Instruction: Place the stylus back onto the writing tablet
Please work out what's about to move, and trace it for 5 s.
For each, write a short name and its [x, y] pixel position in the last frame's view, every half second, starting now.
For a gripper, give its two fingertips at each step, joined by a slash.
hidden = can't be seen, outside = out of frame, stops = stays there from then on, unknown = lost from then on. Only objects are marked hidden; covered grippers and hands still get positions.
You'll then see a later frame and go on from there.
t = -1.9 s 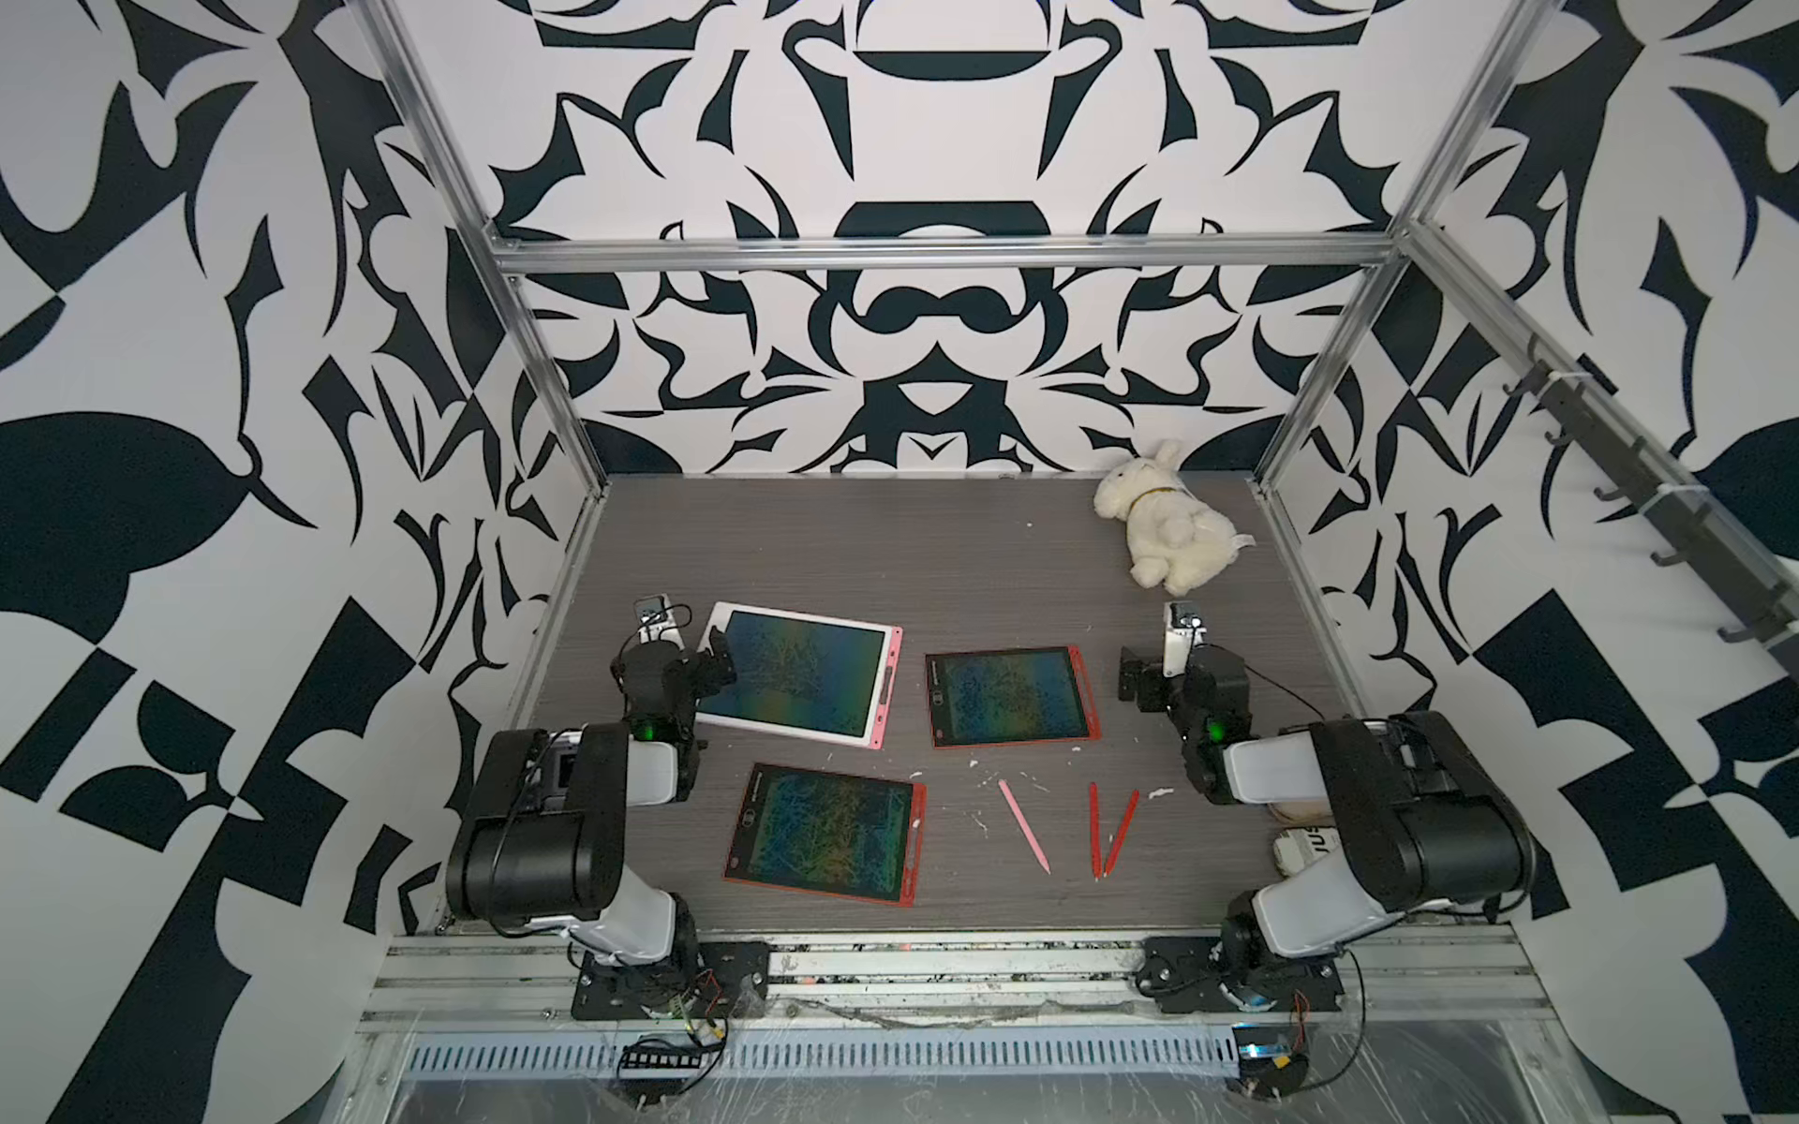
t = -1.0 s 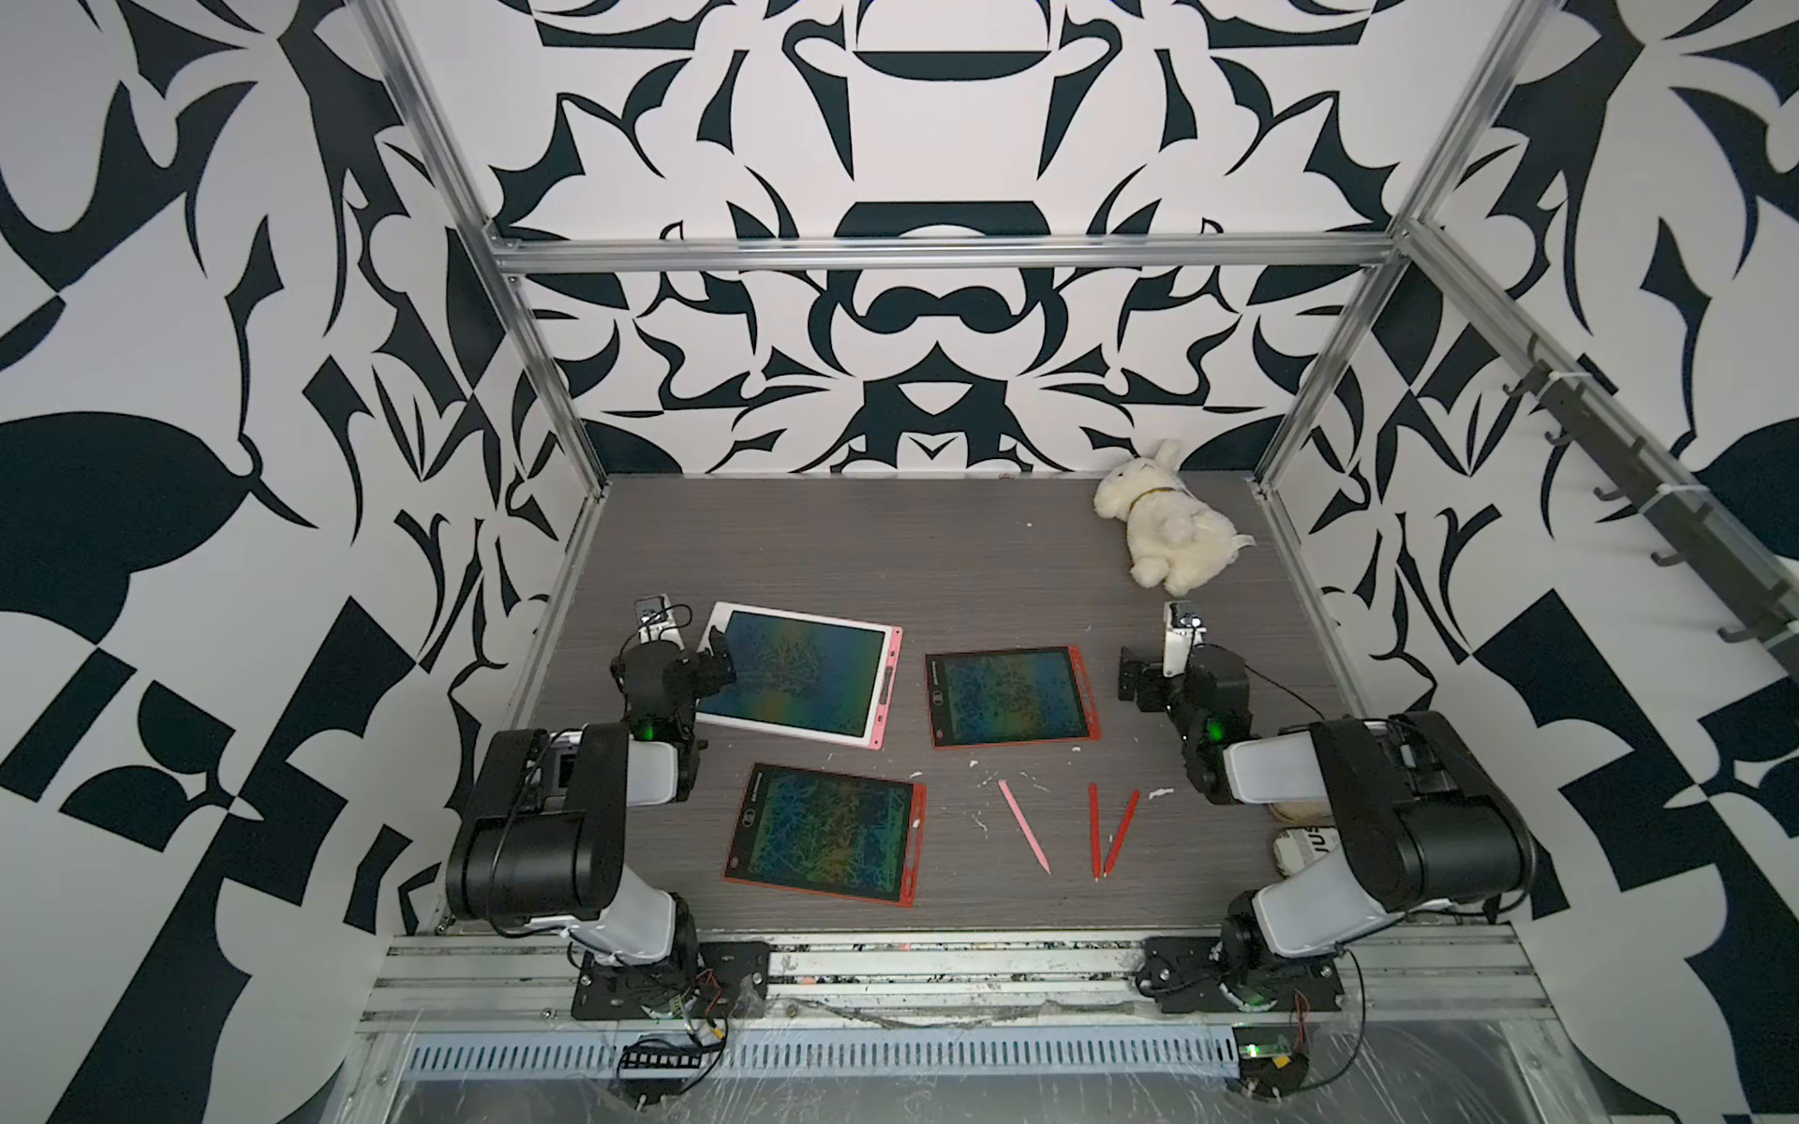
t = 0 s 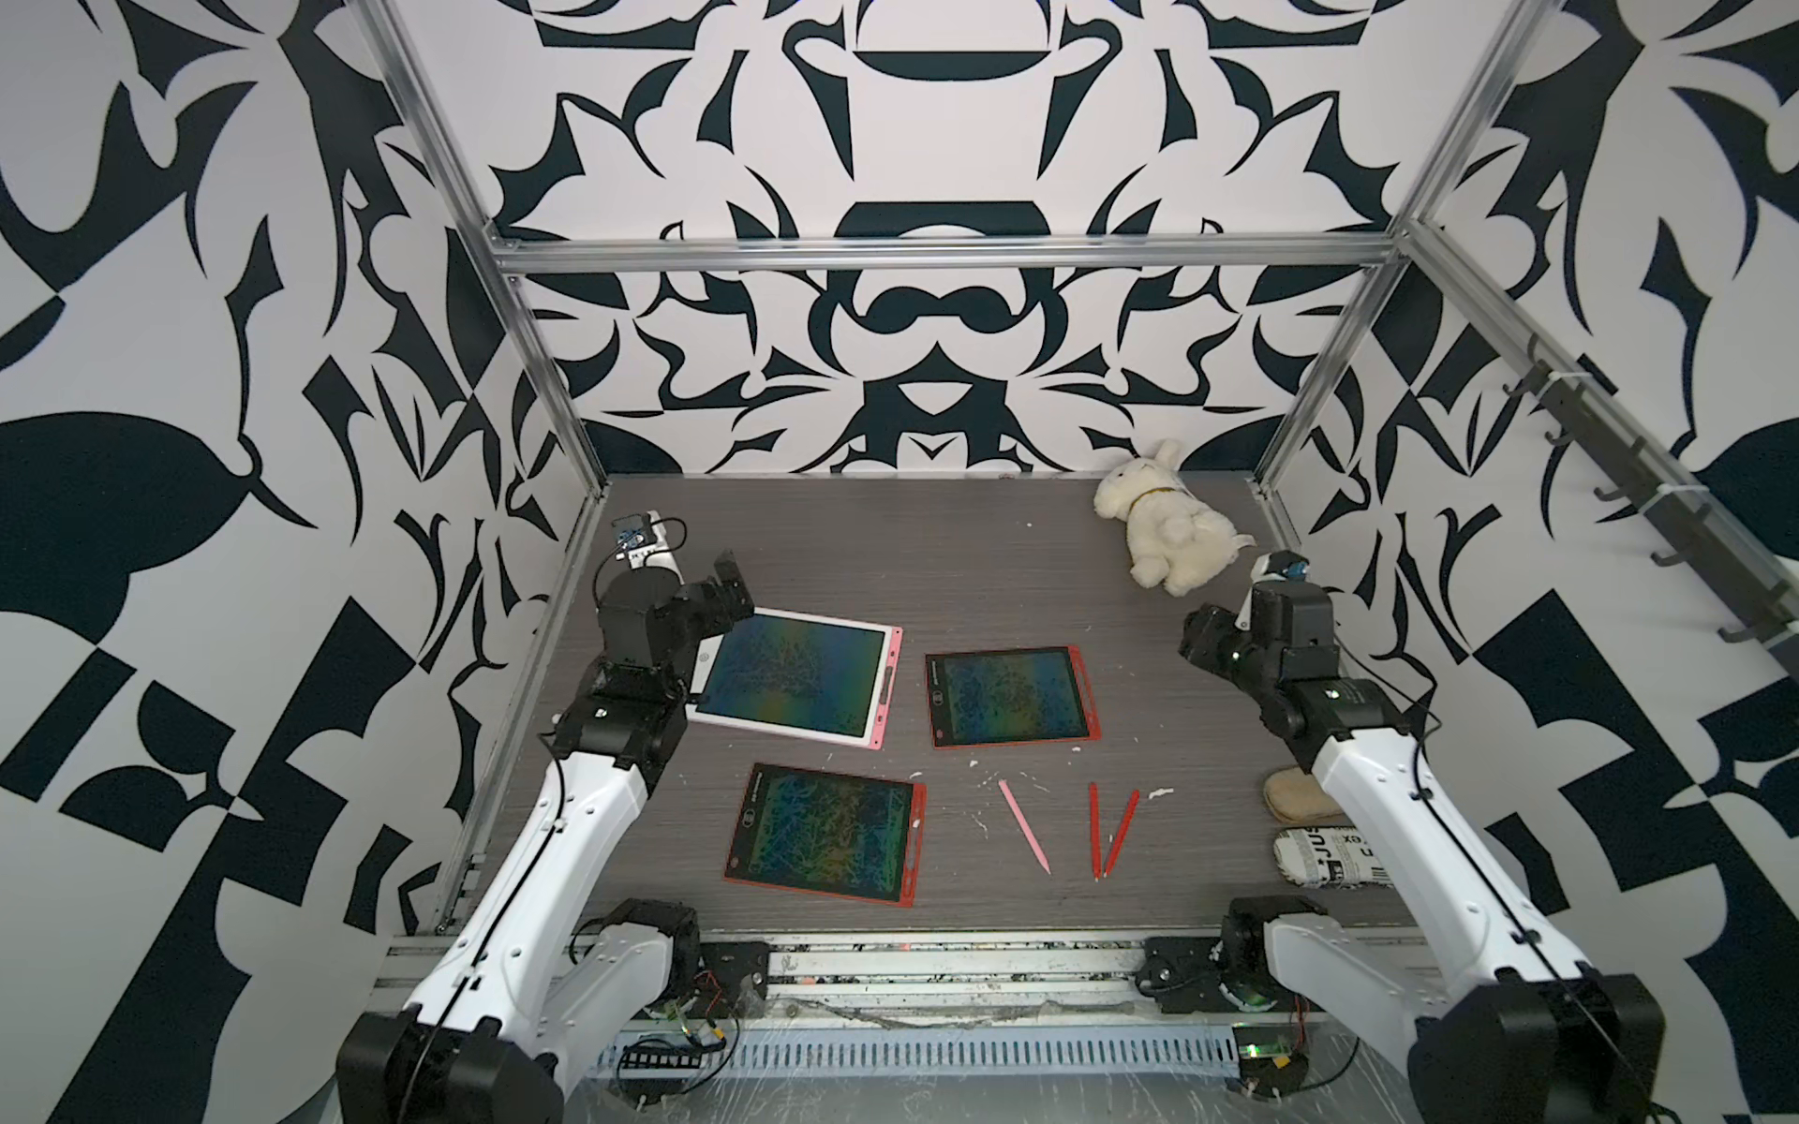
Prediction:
red stylus: [1119, 832] [1119, 832] [1119, 832] [1117, 832] [1117, 831] [1118, 827] [1110, 784] [1093, 717] [1047, 695] [1026, 697] [1026, 697]
robot's left gripper: [651, 576]/[731, 555] [702, 643]/[776, 625] [721, 658]/[792, 645] [738, 662]/[807, 652] [743, 664]/[812, 655] [768, 675]/[838, 669] [830, 684]/[892, 681] [877, 689]/[931, 679] stops
robot's right gripper: [1189, 617]/[1227, 635] [1114, 772]/[1152, 790] [1106, 817]/[1142, 829] [1108, 812]/[1132, 820] [1111, 813]/[1117, 815] [1112, 811]/[1117, 812] [1106, 768]/[1111, 769] [1092, 682]/[1097, 683] [1079, 667]/[1080, 667] [1053, 665]/[1073, 662] [1020, 653]/[1025, 651]

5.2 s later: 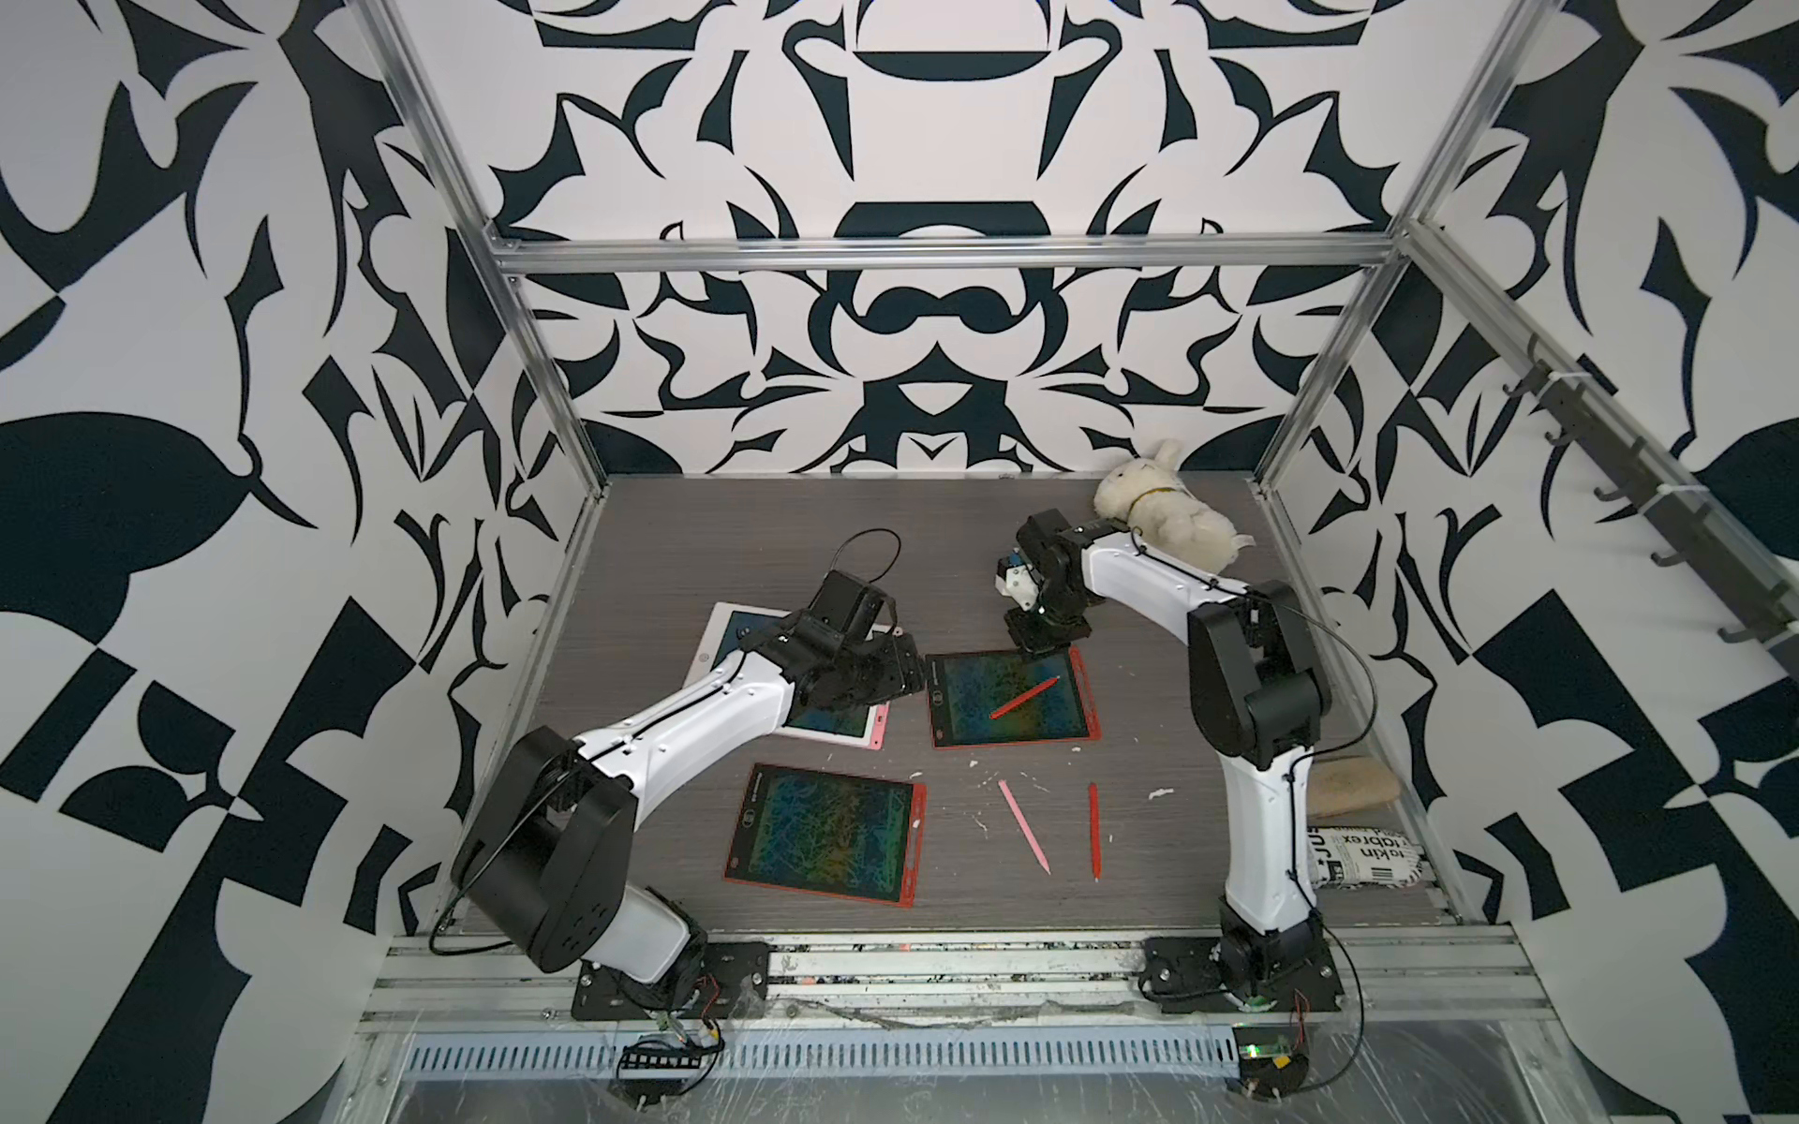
red stylus: [1026, 697] [1029, 694] [1027, 714] [1026, 733] [1032, 735] [1034, 736] [1029, 736] stops
robot's right gripper: [1022, 657]/[1022, 657] [1031, 671]/[1031, 671] [1045, 708]/[1046, 708] [1032, 776]/[1049, 774] [1034, 740]/[1061, 738] [1047, 734]/[1072, 739] [1039, 720]/[1061, 727] [1024, 697]/[1042, 703] [1018, 725]/[1039, 727] stops

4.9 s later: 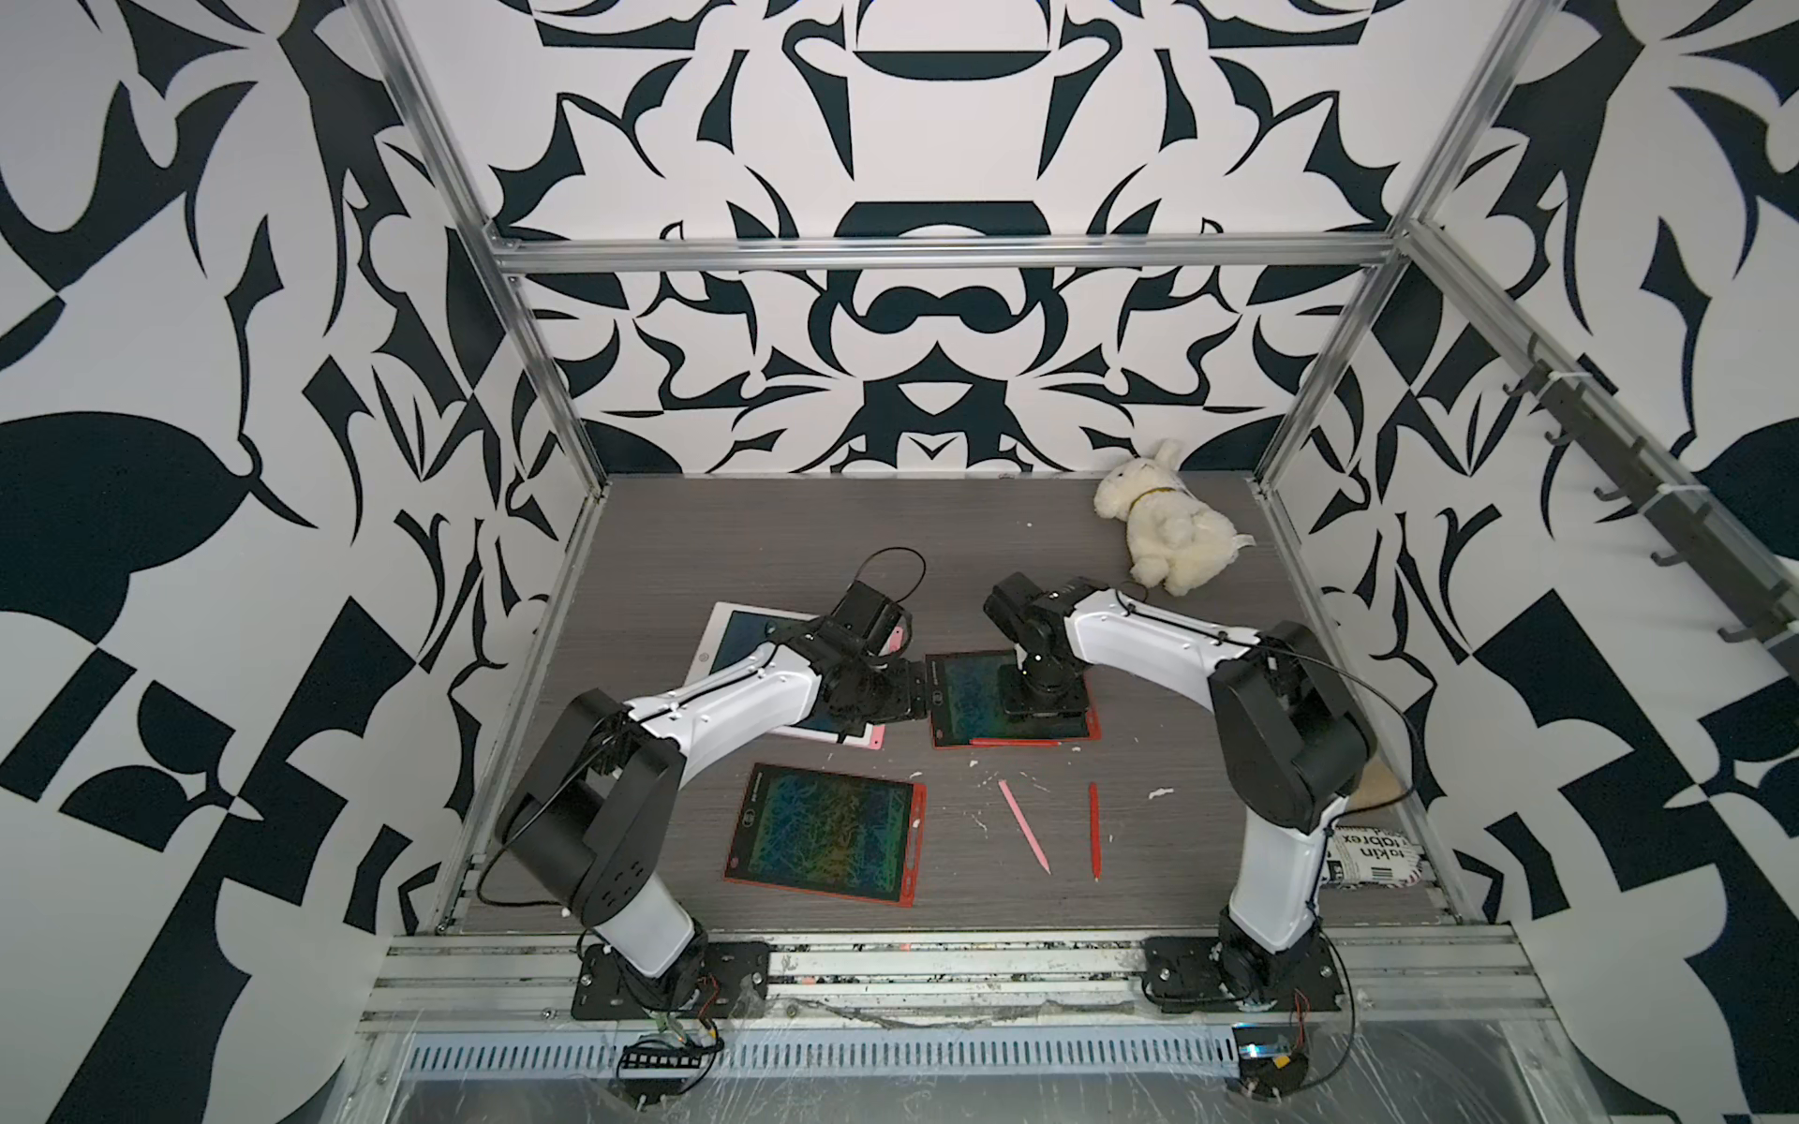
red stylus: [1018, 742] [1018, 742] [1017, 742] [1016, 744] [1022, 742] [1057, 726] [1101, 702] stops
robot's right gripper: [1015, 721]/[1046, 720] [999, 734]/[1042, 719] [997, 754]/[1035, 734] [1003, 740]/[1027, 727] [1018, 734]/[1021, 732] [1036, 710]/[1040, 709] [1119, 687]/[1123, 689] [1102, 684]/[1106, 685] stops

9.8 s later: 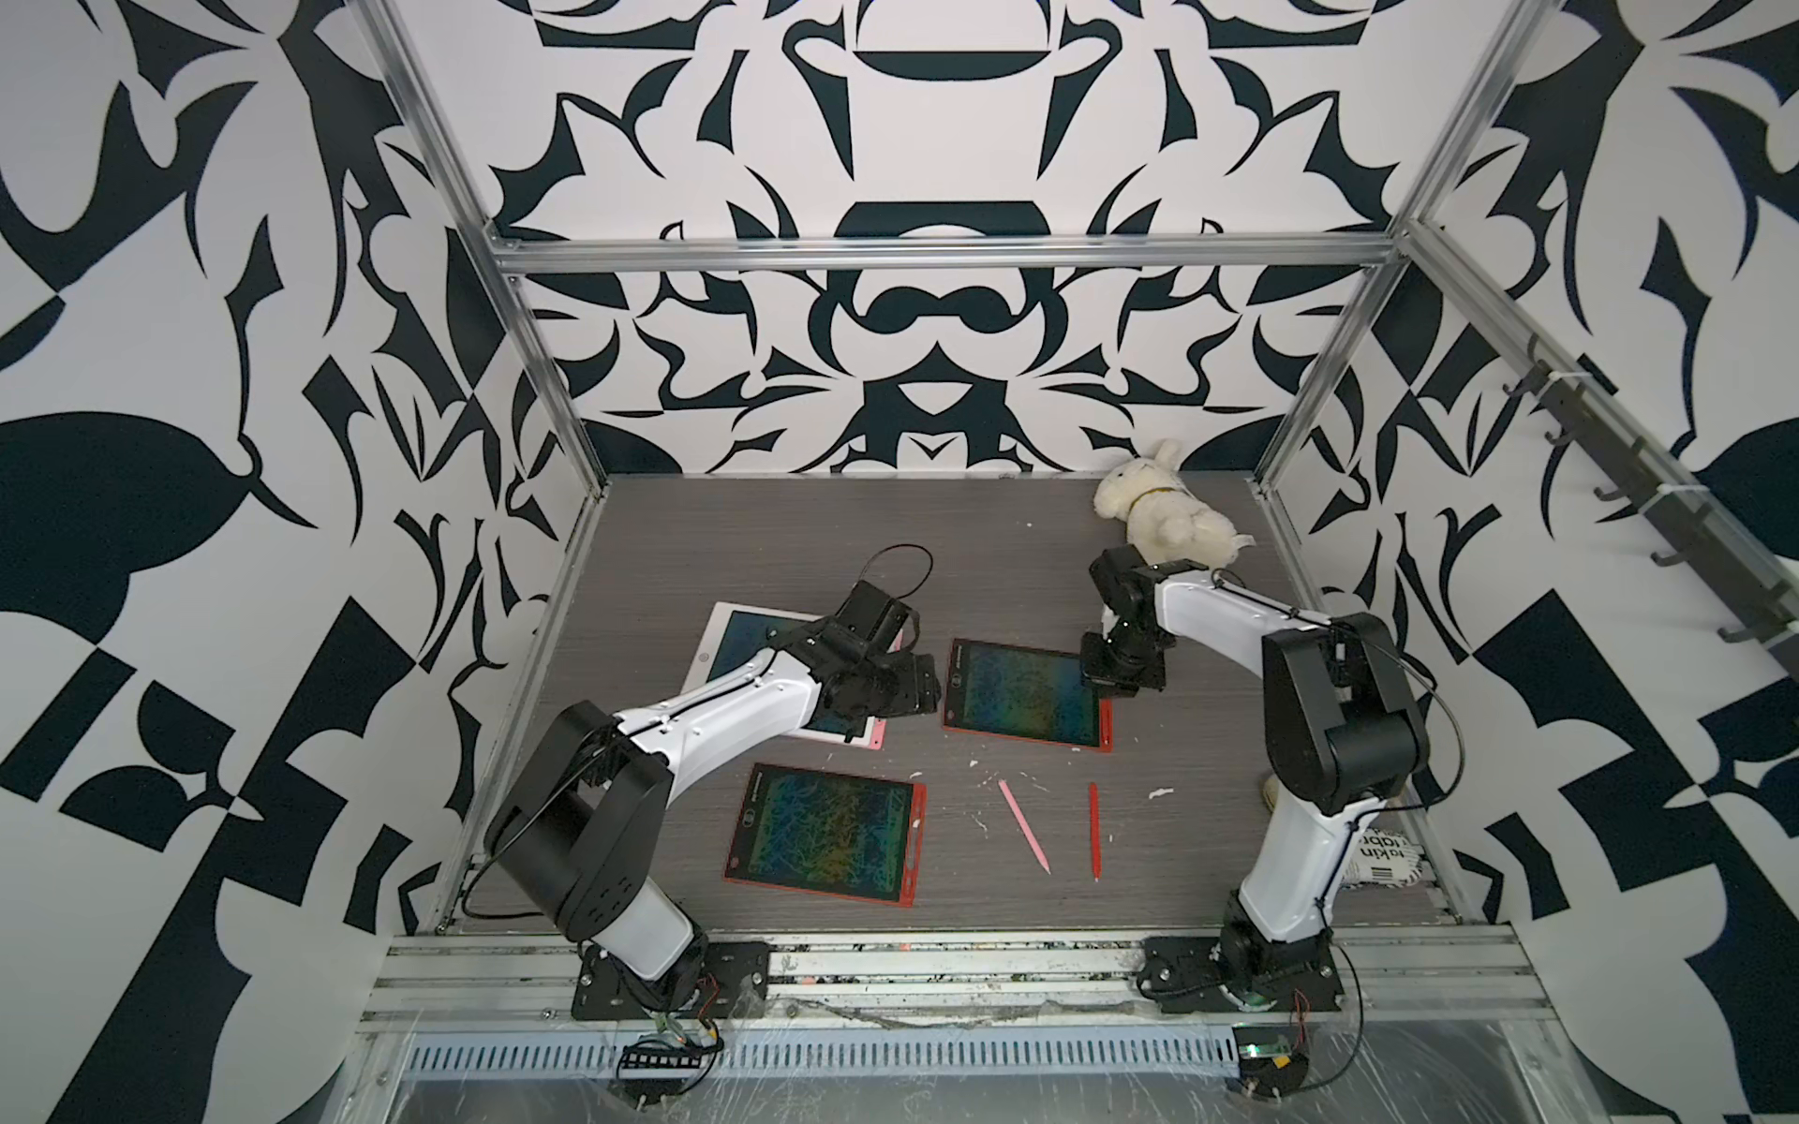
robot's left gripper: [885, 701]/[939, 693] [886, 701]/[940, 694] [887, 705]/[942, 698] [887, 708]/[942, 701] [887, 708]/[942, 701] [887, 708]/[942, 701] [887, 708]/[942, 701] [880, 687]/[937, 683] [815, 654]/[886, 650] [722, 654]/[786, 625] [693, 672]/[754, 632]
robot's right gripper: [1100, 693]/[1100, 693] [1098, 678]/[1098, 678] [1104, 700]/[1104, 700] [1106, 701]/[1106, 701] [1099, 702]/[1105, 703] [1097, 704]/[1097, 704] [1092, 695]/[1093, 695] [1086, 668]/[1115, 674] [1095, 759]/[1131, 767] [1080, 813]/[1100, 817] [1093, 818]/[1101, 820]

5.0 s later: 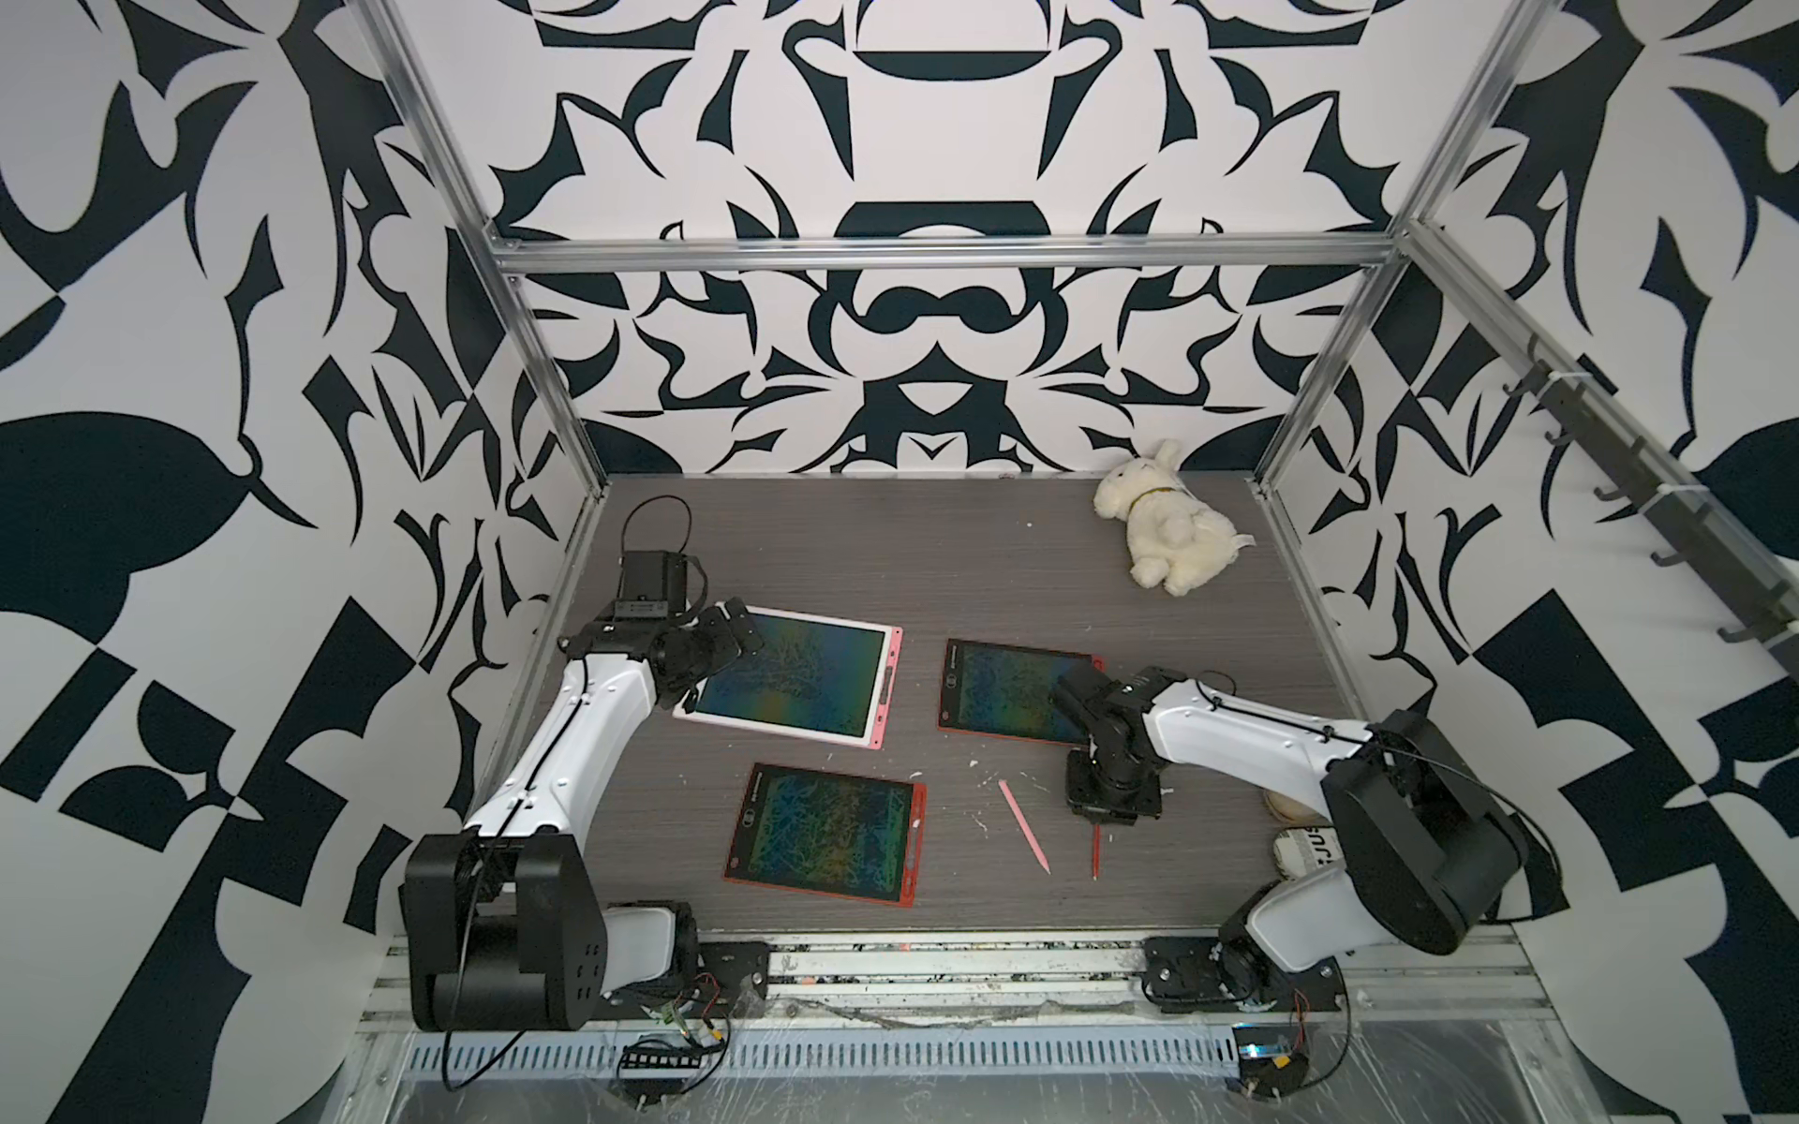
red stylus: [1093, 832] [1096, 829] [1101, 810] [1088, 793] [1076, 785] [1072, 781] [1073, 778] [1077, 781] [1069, 786] [1024, 807] [957, 820]
white and pink writing tablet: [793, 674] [793, 674] [793, 674] [793, 674] [793, 674] [793, 674] [793, 674] [823, 674] [849, 674] stops
robot's left gripper: [693, 672]/[754, 632] [665, 661]/[726, 625] [662, 660]/[708, 630] [677, 667]/[720, 637] [704, 686]/[741, 651] [694, 680]/[736, 645] [665, 688]/[701, 650] [711, 676]/[741, 638] [709, 700]/[749, 660] [725, 791]/[763, 749] [745, 820]/[778, 783]
robot's right gripper: [1093, 818]/[1101, 820] [1096, 818]/[1098, 818] [1099, 802]/[1101, 802] [1081, 769]/[1082, 769] [1070, 763]/[1071, 763] [1065, 758]/[1067, 758] [1068, 755]/[1070, 755] [1071, 758]/[1073, 758] [1071, 761]/[1072, 761] [1016, 784]/[1018, 784] [951, 810]/[952, 810]

